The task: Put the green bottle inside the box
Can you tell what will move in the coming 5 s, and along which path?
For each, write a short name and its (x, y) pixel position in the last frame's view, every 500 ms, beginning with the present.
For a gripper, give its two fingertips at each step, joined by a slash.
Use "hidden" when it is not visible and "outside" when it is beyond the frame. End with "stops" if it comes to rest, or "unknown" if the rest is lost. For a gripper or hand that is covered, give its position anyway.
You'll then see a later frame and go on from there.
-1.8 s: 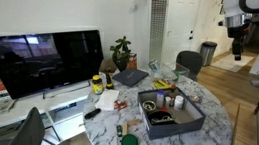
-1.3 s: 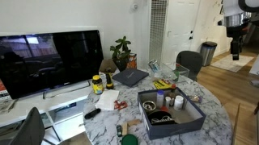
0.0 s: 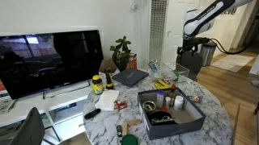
green bottle with red cap: (176, 74) (176, 74) (176, 74) (176, 74) (176, 74) (176, 74) (176, 73) (177, 70) (177, 66) (181, 62) (194, 64)
gripper: (192, 57)/(182, 59) (190, 57)/(180, 59) (191, 59)/(182, 61) (189, 60)/(180, 62) (186, 64)/(177, 66) (182, 66)/(176, 67) (181, 67)/(175, 67) (180, 68)/(177, 68) (180, 66)/(177, 66) (186, 53)/(183, 54) (198, 53)/(197, 54)

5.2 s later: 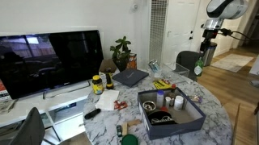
green bottle with red cap: (199, 67) (207, 74) (206, 76) (207, 80) (206, 83) (201, 87) (192, 92) (184, 95) (184, 98) (182, 99) (177, 101)
gripper: (203, 56)/(201, 57) (209, 62)/(211, 62) (209, 63)/(210, 63) (208, 67)/(212, 68) (206, 70)/(211, 71) (204, 73)/(209, 75) (193, 78)/(198, 81) (185, 81)/(190, 84) (186, 87)/(191, 90) (183, 87)/(187, 90) (178, 90)/(182, 93)

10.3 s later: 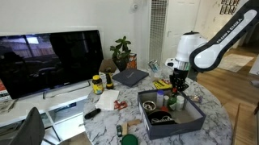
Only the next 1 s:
gripper: (173, 92)/(177, 94) (171, 88)/(178, 95) (167, 77)/(178, 86)

